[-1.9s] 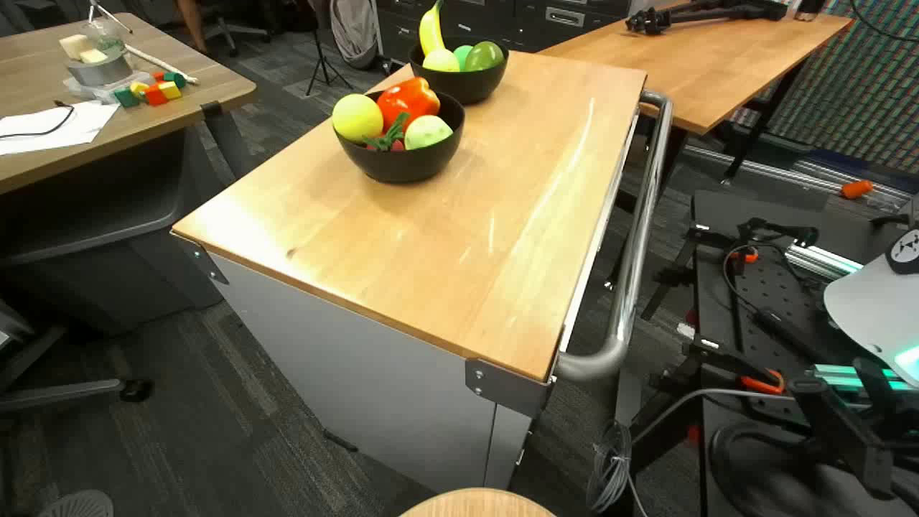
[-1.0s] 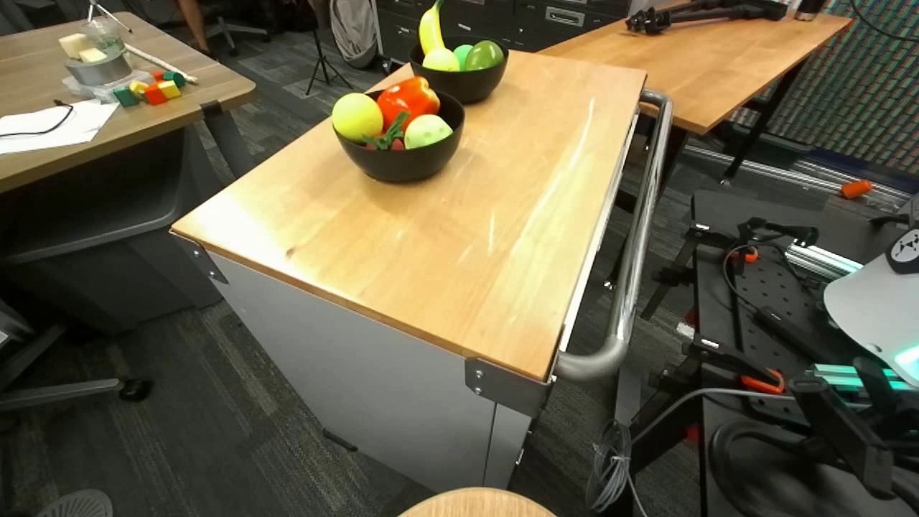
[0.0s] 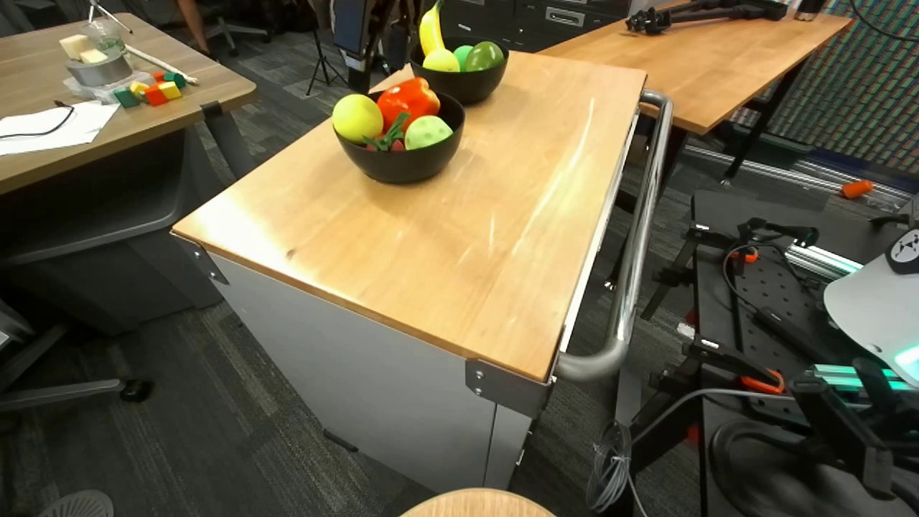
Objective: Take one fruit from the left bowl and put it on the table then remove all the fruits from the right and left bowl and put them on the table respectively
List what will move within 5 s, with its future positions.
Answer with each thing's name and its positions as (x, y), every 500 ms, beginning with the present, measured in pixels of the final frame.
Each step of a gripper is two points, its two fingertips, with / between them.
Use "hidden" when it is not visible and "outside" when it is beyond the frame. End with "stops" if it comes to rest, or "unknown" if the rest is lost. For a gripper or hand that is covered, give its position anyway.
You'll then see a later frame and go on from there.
yellow lemon: (358, 119) (358, 119) (358, 119) (355, 122) (351, 124) (374, 98) (474, 29) (517, 113) stops
gripper: (393, 68)/(361, 92) (396, 92)/(366, 118) (390, 99)/(359, 128) (383, 107)/(353, 136) (372, 126)/(357, 142) (392, 96)/(380, 112) (505, 22)/(492, 38) (535, 115)/(518, 129) (533, 64)/(495, 91) outside outside

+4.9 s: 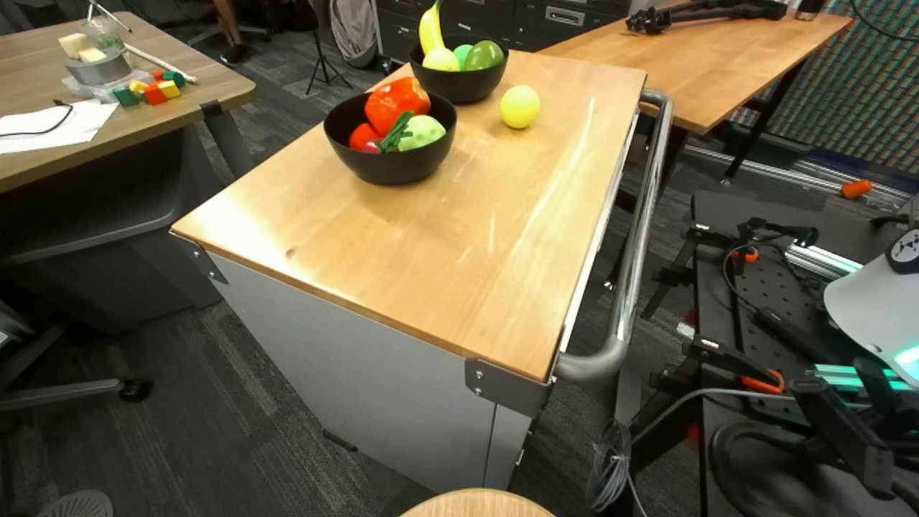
yellow lemon: (441, 66) (441, 66) (441, 66) (462, 55) (487, 43) (494, 50) stops
black bowl: (459, 72) (459, 72) (459, 72) (466, 67) (474, 62) stops
gripper: outside outside (455, 3)/(409, 11) (447, 36)/(414, 42) (438, 39)/(423, 42) (428, 19)/(423, 20) outside (429, 8)/(392, 11) (447, 2)/(406, 7) (458, 19)/(423, 34) (454, 35)/(428, 47)

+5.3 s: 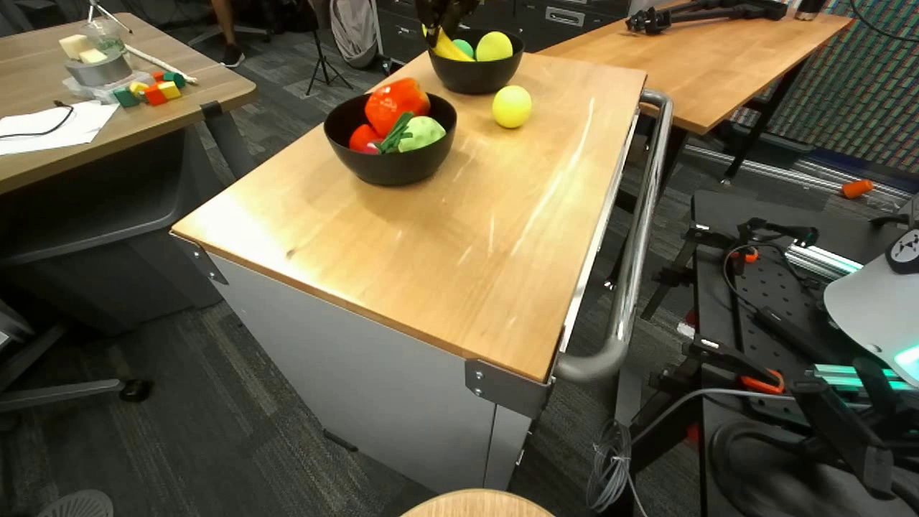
yellow lemon: (511, 106) (511, 106) (511, 106) (511, 106) (511, 106) (511, 106) (508, 106) (483, 105) (459, 103) (433, 102) (416, 102)
yellow banana: (451, 49) (453, 42) (457, 19) hidden (525, 8) (542, 35) (549, 76) (545, 83) (540, 91) stops
yellow lemon: (494, 49) (496, 46) (499, 40) (470, 58) (459, 59) stops
gripper: (446, 39)/(430, 45) (447, 36)/(431, 41) outside outside outside (558, 10)/(536, 0) (563, 59)/(542, 48) (573, 63)/(539, 47) outside outside (493, 7)/outside

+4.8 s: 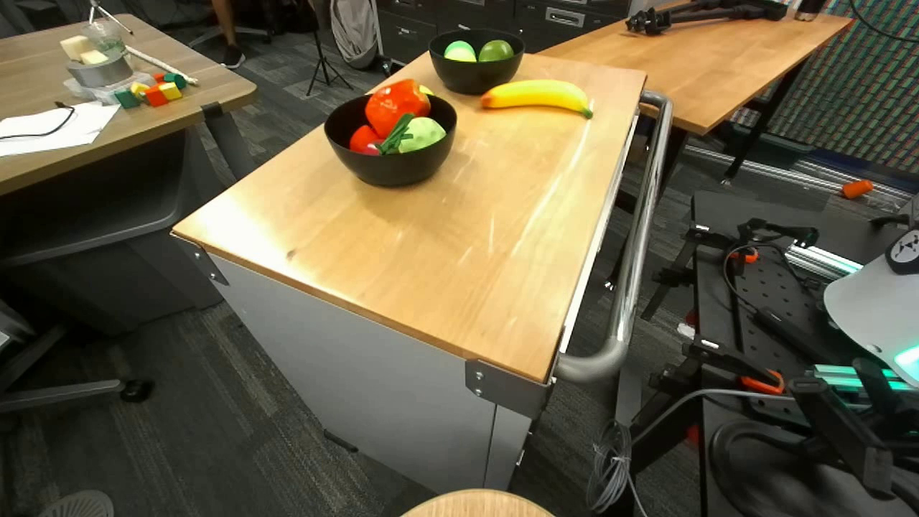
yellow lemon: (459, 59) (459, 59) (459, 59) (459, 59) (459, 59) (459, 59) (459, 59) (466, 60) (472, 54) (473, 24) (478, 11)
gripper: outside (499, 13)/(443, 8) (502, 26)/(448, 24) (503, 25)/(449, 21) (499, 33)/(447, 27) (506, 49)/(456, 44) (494, 60)/(447, 48) (485, 76)/(449, 67) (485, 72)/(459, 65) (488, 25)/(461, 16) (493, 5)/outside

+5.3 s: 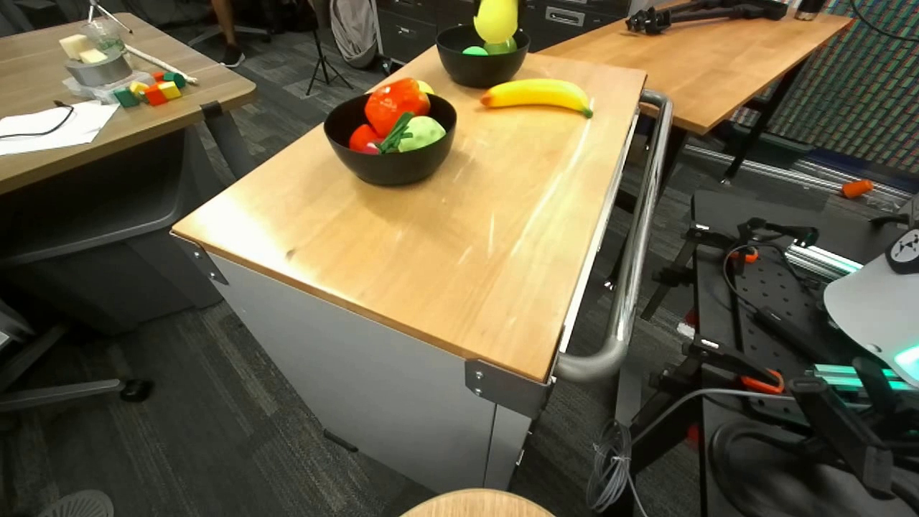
yellow lemon: (495, 19) (517, 95) (526, 185) (525, 205) (521, 214) (508, 212) (501, 208) stops
gripper: (515, 20)/(478, 15) (539, 98)/(498, 99) (546, 183)/(506, 191) (552, 210)/(504, 226) (532, 95)/(474, 118) outside (533, 9)/(476, 6) (498, 6)/(446, 8) (494, 11)/(454, 7) (494, 30)/(455, 24) (493, 57)/(461, 51)

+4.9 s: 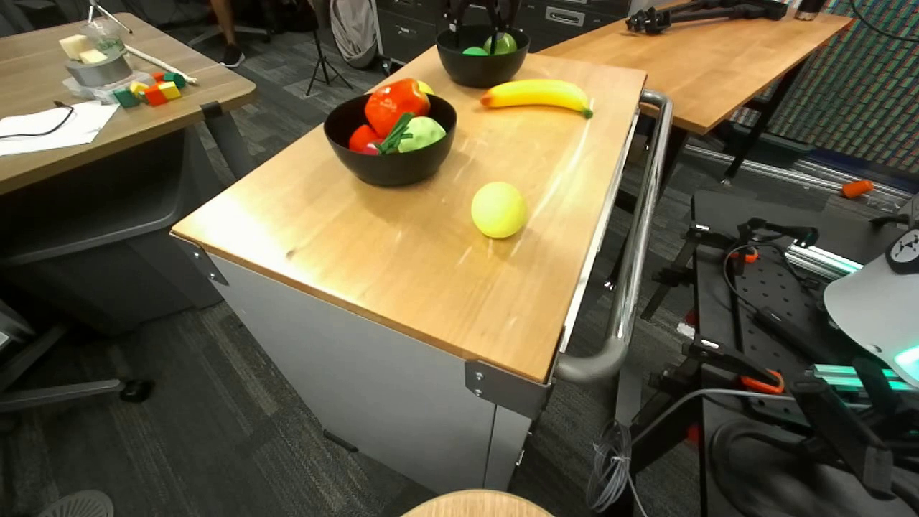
bright green lime: (475, 60) (477, 60) (476, 33) (490, 37) (515, 70) (537, 98) (552, 106) (566, 113) stops
gripper: (492, 53)/(460, 48) (497, 66)/(465, 62) (491, 49)/(467, 45) outside (547, 33)/(514, 39) (548, 96)/(518, 100) (559, 70)/(505, 75) outside outside (513, 33)/(467, 32) (511, 55)/(466, 55)

